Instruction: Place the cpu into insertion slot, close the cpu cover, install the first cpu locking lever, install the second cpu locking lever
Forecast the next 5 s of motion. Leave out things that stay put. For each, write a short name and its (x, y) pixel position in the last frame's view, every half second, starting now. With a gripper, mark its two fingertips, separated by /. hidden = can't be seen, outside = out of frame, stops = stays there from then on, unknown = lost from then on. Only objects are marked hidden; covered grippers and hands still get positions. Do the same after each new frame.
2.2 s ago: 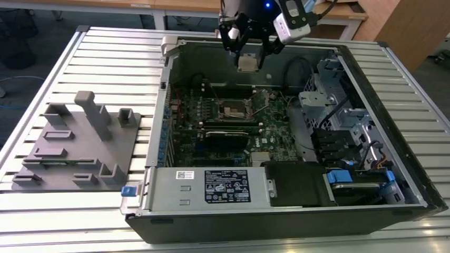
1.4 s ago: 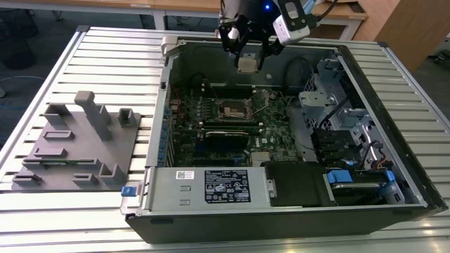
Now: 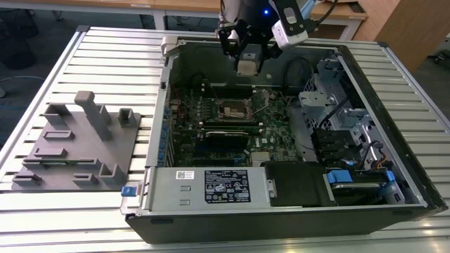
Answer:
silver square cpu: (247, 68) (247, 69) (246, 70) (246, 71) (246, 72) (246, 73) (246, 74) stops
gripper: (257, 71)/(237, 70) (257, 73)/(237, 72) (256, 73)/(237, 72) (256, 74)/(237, 73) (256, 75)/(237, 74) (256, 76)/(236, 75) (256, 77)/(236, 76) stops

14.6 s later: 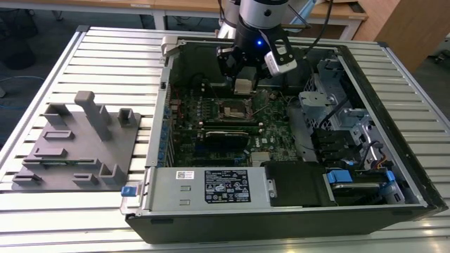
silver square cpu: (243, 86) (243, 87) (243, 87) (243, 88) (243, 88) (243, 89) (242, 90) (242, 92) (241, 93) stops
gripper: (253, 89)/(235, 88) (253, 89)/(235, 88) (253, 89)/(235, 89) (253, 89)/(235, 89) (253, 89)/(235, 89) (253, 90)/(235, 90) (252, 92)/(234, 91) (252, 93)/(234, 93) (251, 95)/(233, 95) stops

